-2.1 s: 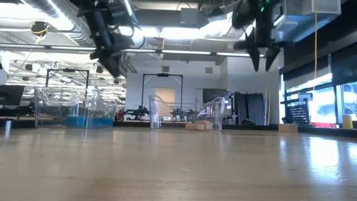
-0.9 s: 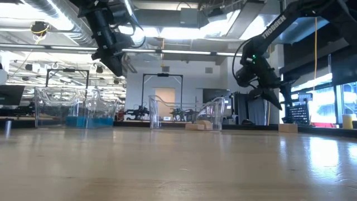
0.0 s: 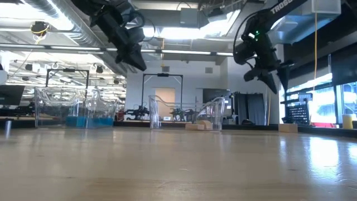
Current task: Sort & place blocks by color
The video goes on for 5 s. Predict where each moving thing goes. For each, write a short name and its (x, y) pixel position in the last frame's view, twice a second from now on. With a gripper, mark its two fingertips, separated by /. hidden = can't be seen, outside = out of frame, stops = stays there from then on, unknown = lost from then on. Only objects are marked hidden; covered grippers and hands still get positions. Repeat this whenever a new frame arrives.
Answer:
plain wooden block: (288, 128) (288, 128) (288, 128) (288, 128) (288, 128) (288, 128) (285, 128) (273, 128) stops
clear plastic bin: hidden hidden hidden (355, 91) (353, 103) stops
robot's right gripper: (277, 94)/(286, 91) (267, 108)/(277, 106) (285, 119)/(296, 114) (280, 123)/(291, 120) (282, 122)/(292, 119) (279, 126)/(290, 124) (278, 129)/(289, 126) (257, 123)/(266, 122) (265, 117)/(276, 115) (270, 128)/(280, 126) (271, 133)/(282, 131)

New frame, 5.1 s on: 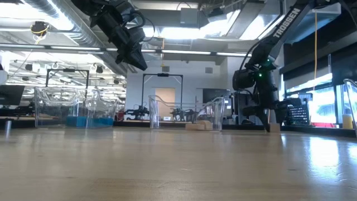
plain wooden block: (273, 128) (267, 122) (261, 115) (241, 95) (205, 100) (198, 108) (199, 117) (200, 124) stops
robot's left gripper: (145, 68)/(146, 67) (145, 68)/(146, 67) (145, 68)/(146, 67) (142, 70)/(143, 70) (142, 71)/(143, 70) (139, 73)/(140, 72) (136, 75)/(137, 74) (122, 61)/(122, 61) (99, 23)/(99, 22) (70, 0)/(70, 0) outside
robot's right gripper: (272, 134)/(282, 132) (271, 134)/(279, 133) (261, 125)/(267, 124) (242, 91)/(246, 91) (199, 95)/(203, 96) (196, 117)/(202, 117) (199, 95)/(205, 98) (204, 74)/(204, 74) (217, 24)/(217, 24) (272, 9)/(272, 9) (295, 24)/(295, 24)

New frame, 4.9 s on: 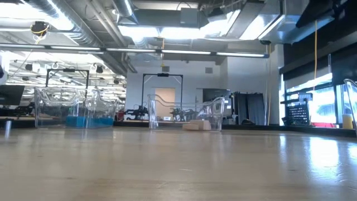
robot's left gripper: outside outside outside (96, 25)/(96, 25) (100, 49)/(100, 49) (99, 61)/(99, 61) stops
robot's right gripper: (296, 27)/(296, 27) outside outside (303, 7)/(303, 7) (298, 25)/(298, 25) (291, 44)/(290, 45) stops

